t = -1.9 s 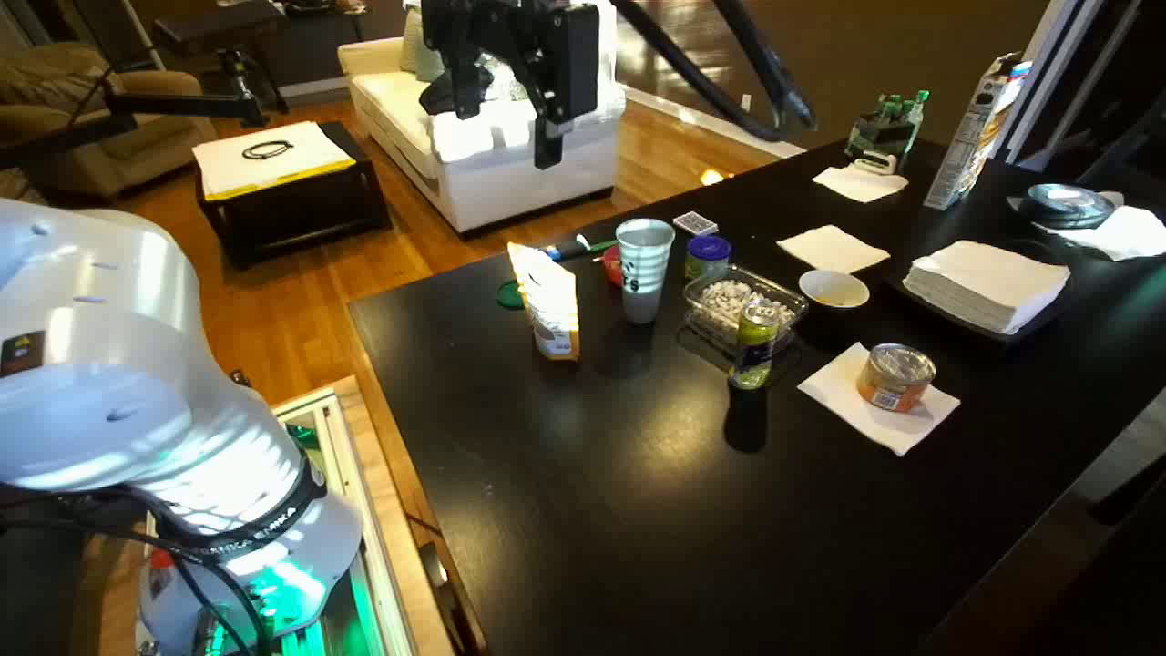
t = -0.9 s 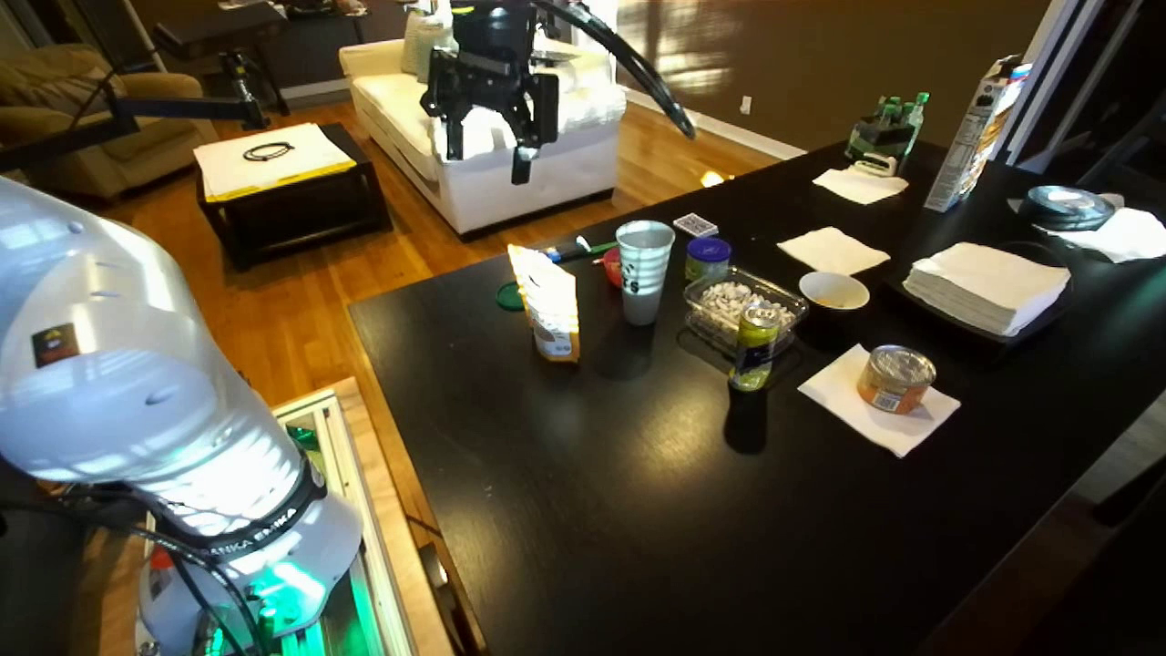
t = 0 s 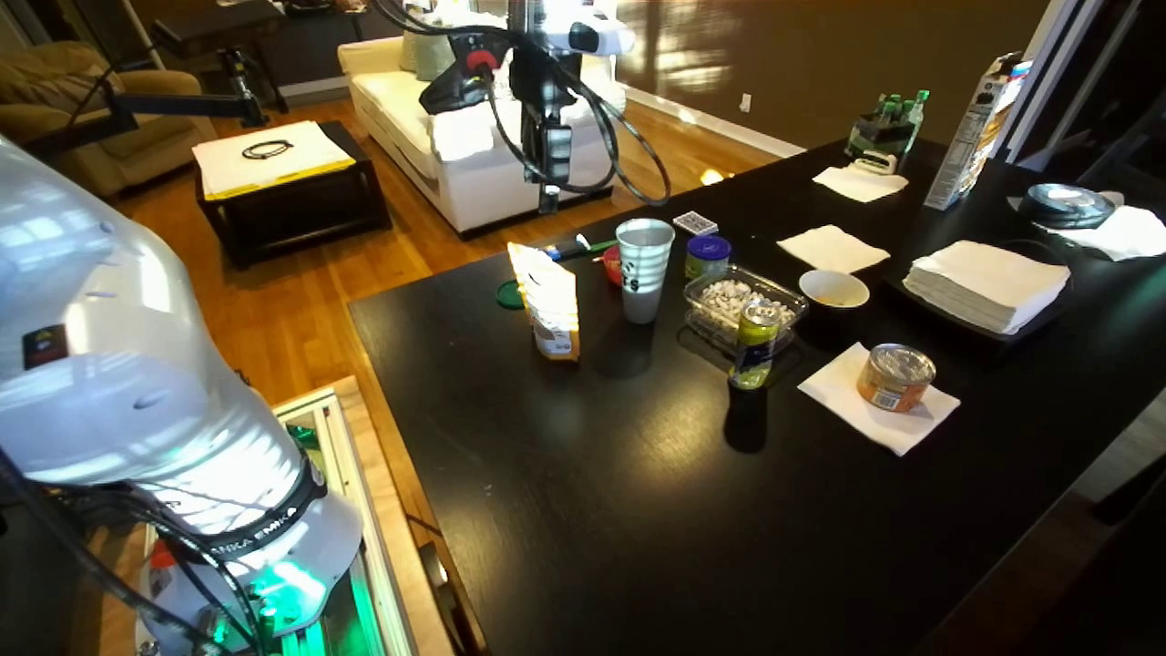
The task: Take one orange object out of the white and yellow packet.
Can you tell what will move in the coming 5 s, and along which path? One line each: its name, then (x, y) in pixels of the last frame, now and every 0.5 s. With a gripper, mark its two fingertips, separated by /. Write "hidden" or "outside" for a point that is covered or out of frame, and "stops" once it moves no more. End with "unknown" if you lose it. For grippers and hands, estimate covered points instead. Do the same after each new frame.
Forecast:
gripper: (549, 211)/(535, 185) (517, 228)/(518, 204) (517, 213)/(511, 193) (500, 231)/(513, 207) (508, 246)/(531, 229) (521, 255)/(530, 251) (528, 256)/(529, 256) (537, 261)/(537, 260) (540, 262)/(541, 261) (545, 261)/(545, 261) (550, 263)/(550, 263)

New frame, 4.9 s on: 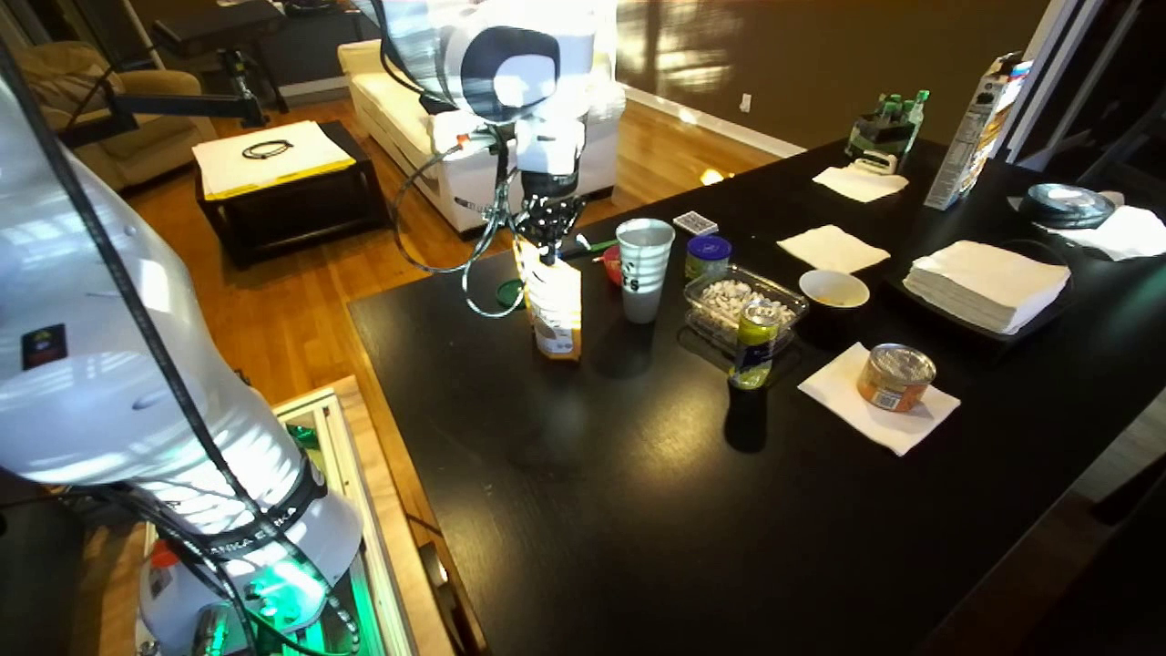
gripper: (548, 263)/(549, 263) (560, 258)/(560, 258) (561, 259)/(562, 259) (560, 258)/(561, 258) (559, 257)/(560, 257) (551, 257)/(552, 257) (551, 262)/(552, 261) (554, 267)/(554, 266) (556, 268)/(557, 268) (568, 257)/(568, 257) (570, 254)/(571, 254)

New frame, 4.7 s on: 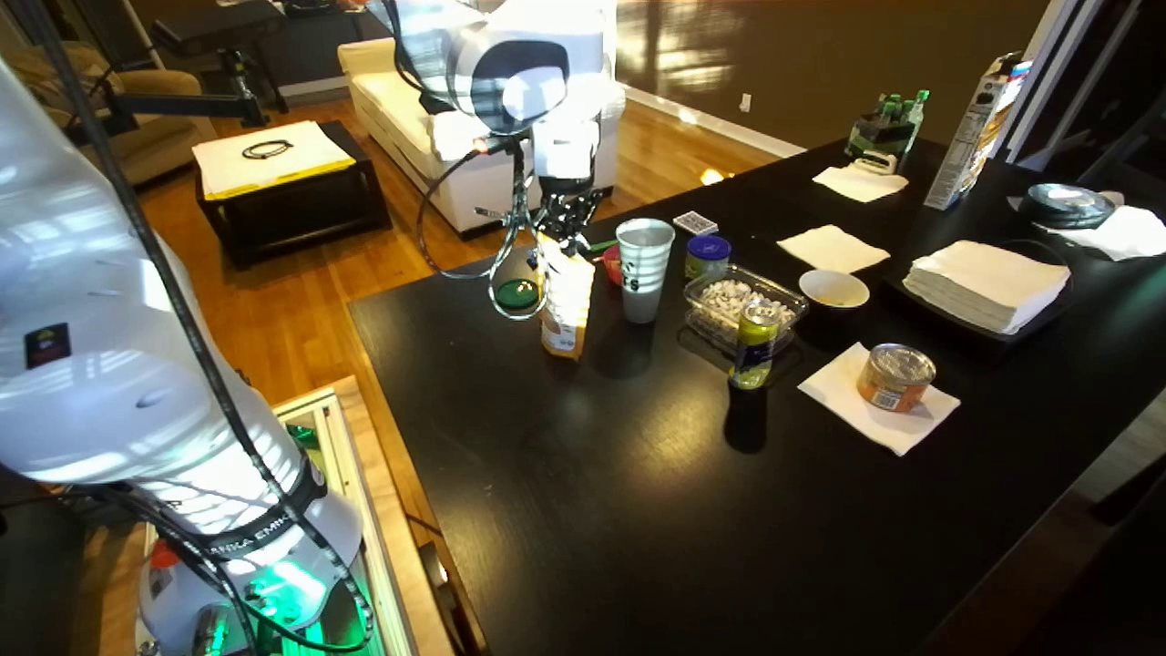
gripper: (569, 255)/(570, 255) (571, 251)/(572, 250) (571, 248)/(571, 248) (570, 252)/(571, 251) (571, 258)/(571, 258) (569, 262)/(571, 260) (557, 267)/(580, 251) (549, 274)/(586, 249) (559, 274)/(578, 261) (559, 281)/(582, 265) (563, 283)/(581, 271)

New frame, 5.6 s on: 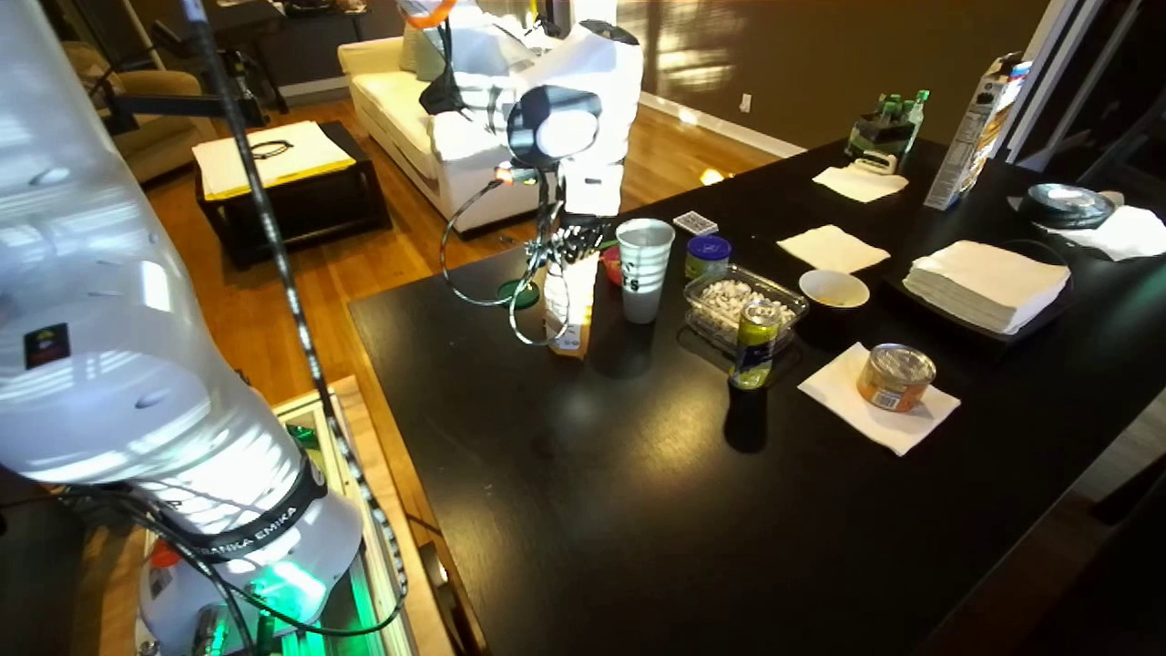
orange dried fruit slice: hidden hidden (572, 253) (570, 233) (556, 249) (550, 278) (590, 341) (615, 378) (612, 397) (606, 410) (605, 414)
gripper: (571, 282)/(574, 280) (572, 268)/(576, 266) (565, 242)/(569, 240) (564, 222)/(568, 220) (546, 215)/(549, 213) (540, 258)/(541, 257) (583, 334)/(581, 332) (613, 367)/(609, 365) (613, 395)/(595, 384) (630, 389)/(591, 367) (611, 361)/(574, 336)

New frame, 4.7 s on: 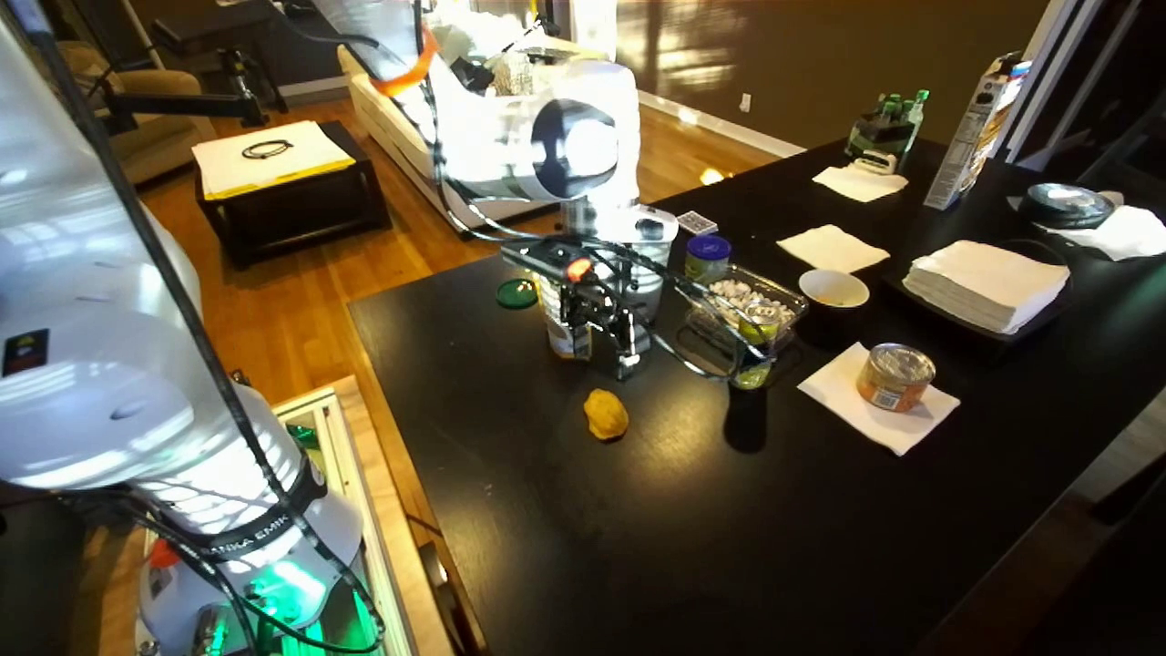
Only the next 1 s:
gripper: (625, 379)/(585, 357) (610, 335)/(573, 309) (595, 296)/(561, 268)

